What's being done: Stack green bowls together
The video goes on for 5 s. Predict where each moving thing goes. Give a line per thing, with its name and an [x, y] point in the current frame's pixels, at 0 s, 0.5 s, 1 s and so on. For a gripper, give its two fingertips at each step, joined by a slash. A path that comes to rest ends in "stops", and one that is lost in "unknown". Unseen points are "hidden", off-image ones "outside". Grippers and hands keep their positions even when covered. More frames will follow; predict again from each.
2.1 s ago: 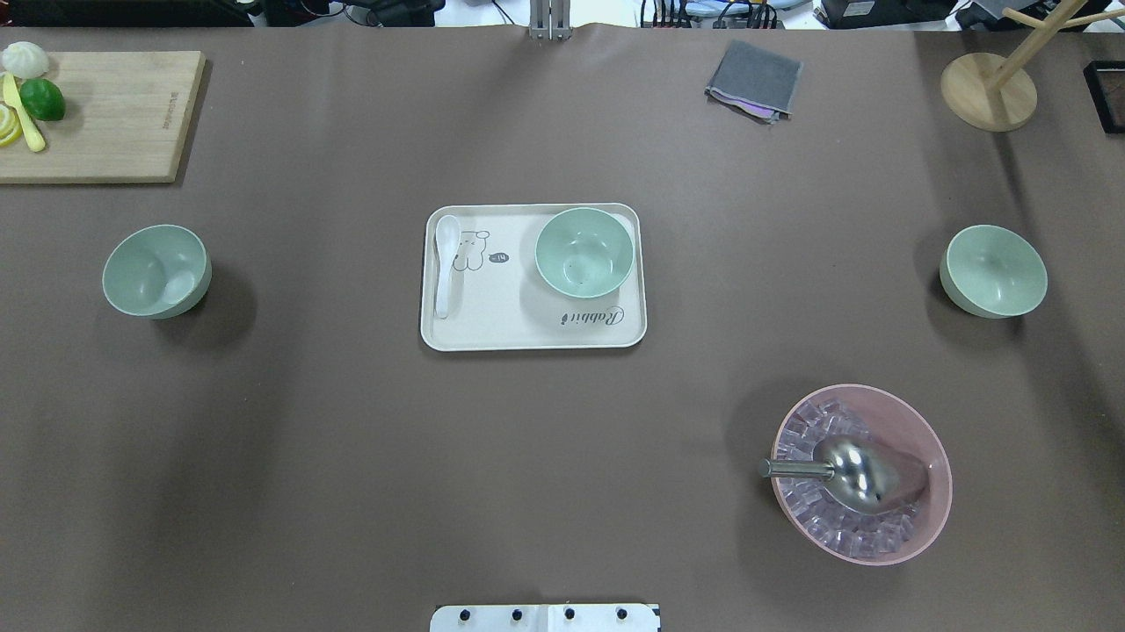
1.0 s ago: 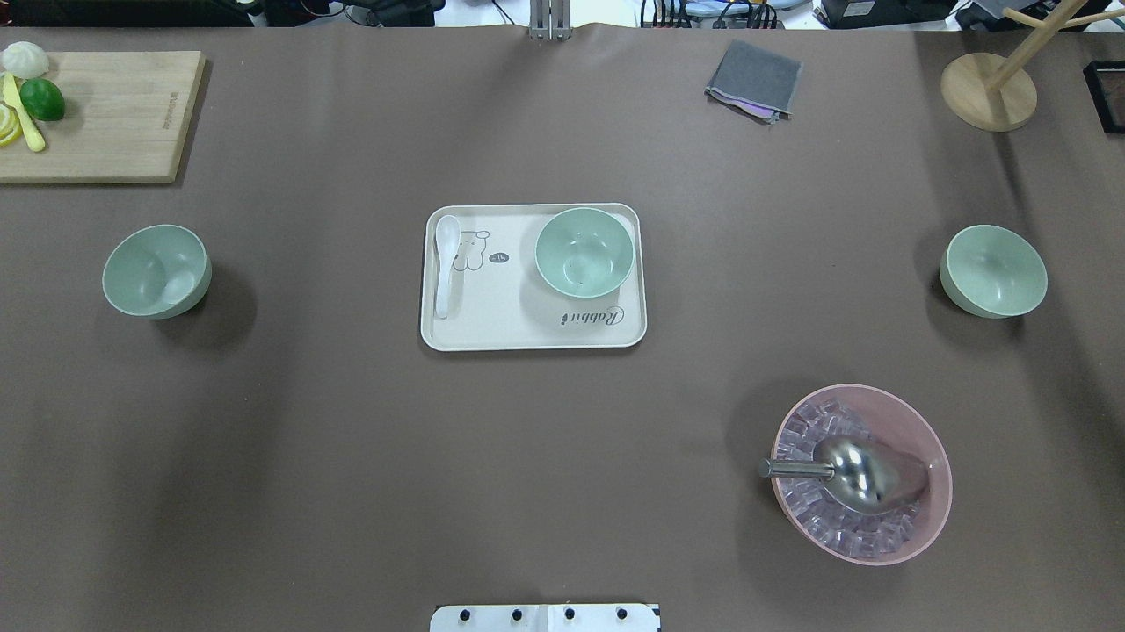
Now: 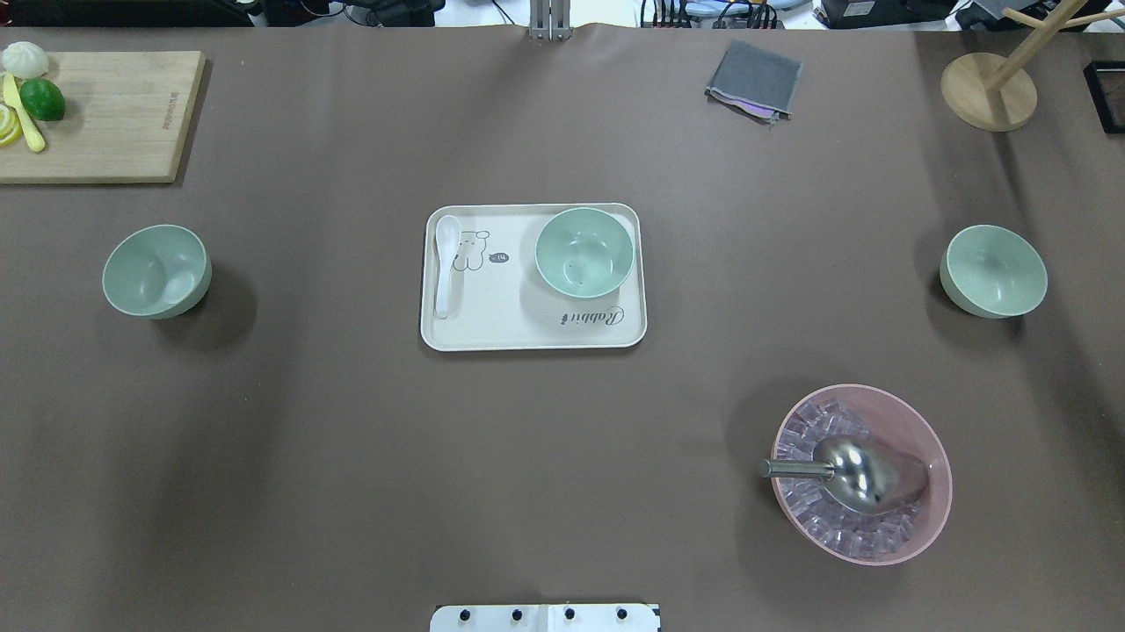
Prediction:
green bowl: [156, 272] [156, 272] [156, 272] [156, 272] [156, 272] [156, 272] [160, 273] [165, 274] [172, 253] [233, 191] [344, 191]
robot's left gripper: outside outside outside [7, 193]/[74, 200] [51, 219]/[111, 229] [61, 223]/[118, 233] [97, 244]/[141, 252] [124, 264]/[135, 266] [123, 255]/[126, 255] [182, 189]/[185, 189] [318, 198]/[320, 197]
robot's right gripper: outside outside outside outside [1119, 179]/outside [1113, 176]/outside [1108, 181]/outside [1103, 181]/outside [1097, 175]/outside [1057, 176]/[1123, 177] [1011, 198]/[1075, 193]

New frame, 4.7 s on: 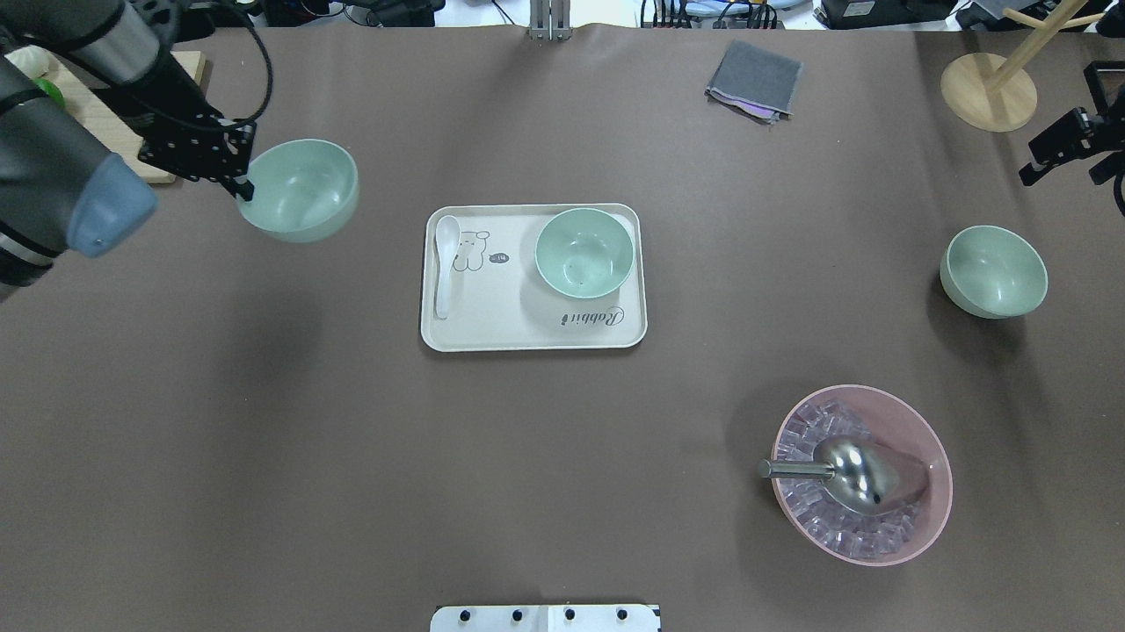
green bowl: [297, 191] [371, 190] [401, 190] [405, 191] [408, 192] [414, 195] [482, 208] [546, 212] [581, 226] [591, 239] [590, 248]
green bowl: [993, 272] [993, 272] [993, 272] [993, 272] [991, 269] [976, 249] [972, 211] [957, 185] [950, 177] stops
robot's left gripper: [242, 194]/[245, 194] [337, 198]/[340, 198] [355, 201]/[358, 200] [357, 202]/[360, 201] [357, 203]/[359, 202] [362, 207]/[364, 206] [441, 220]/[443, 220] [496, 224]/[499, 224] [533, 240]/[535, 240] [546, 247]/[548, 246] [539, 245]/[549, 242]
robot's right gripper: [1028, 181]/[1093, 179] [1018, 215]/[1083, 209] [1022, 248]/[1081, 242] [1022, 258]/[1067, 254] [1020, 263]/[1033, 262] [1013, 249]/[1016, 249] [1010, 214]/[1012, 214] [994, 191]/[996, 192] [988, 185]/[991, 185] stops

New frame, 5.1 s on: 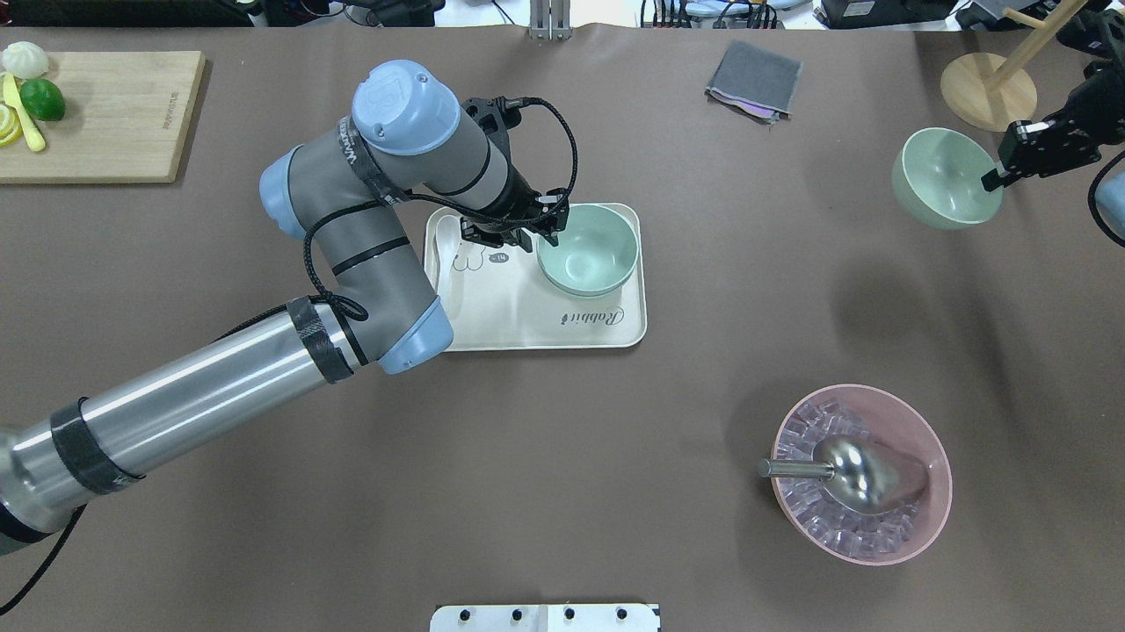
green bowl: [947, 179] [893, 152] [804, 146] [688, 177] [634, 198] [615, 207] [597, 215] [591, 232] stops
robot's left gripper: [534, 243]/[551, 239] [496, 219]/[557, 202] [412, 168]/[472, 147] [341, 144]/[400, 127] [334, 143]/[393, 126] [333, 144]/[392, 127] [332, 144]/[391, 128] [332, 145]/[391, 128] [323, 140]/[382, 123] [184, 101]/[245, 94] outside/[51, 95]
robot's right gripper: [985, 186]/[987, 187] [964, 165]/[967, 166] [842, 158]/[845, 159] [718, 191]/[721, 192] [663, 208]/[666, 209] [639, 222]/[642, 222] [642, 226]/[644, 226] [625, 219]/[654, 226] [621, 193]/[680, 210] [713, 156]/[774, 180] [870, 149]/[935, 158]

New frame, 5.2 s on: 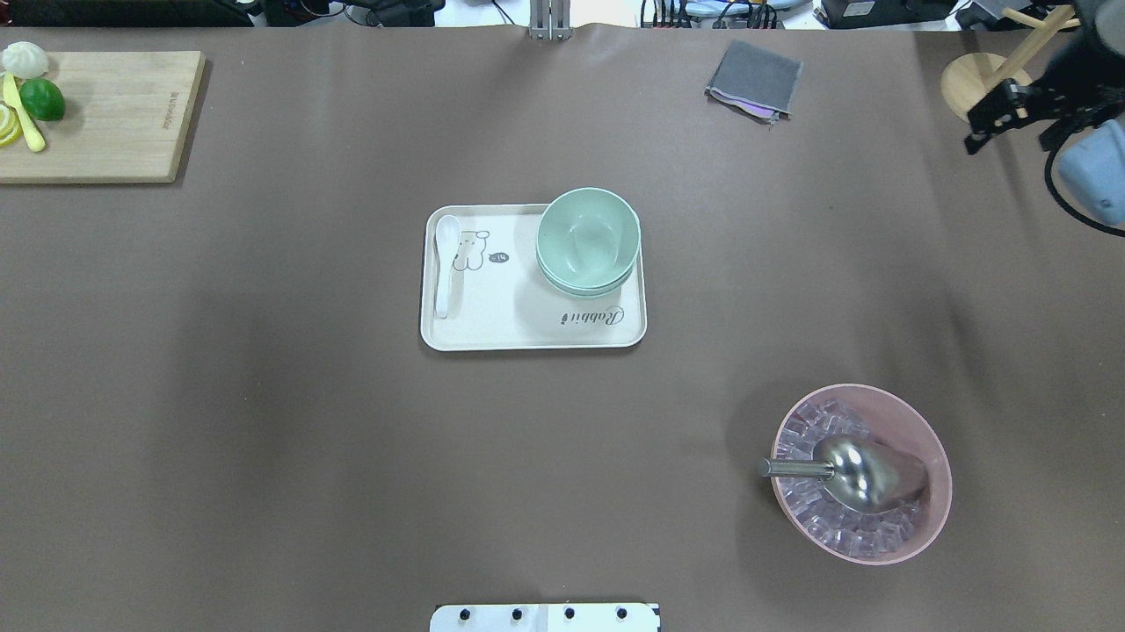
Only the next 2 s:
robot's right gripper: [971, 151]/[1040, 147] outside outside stops

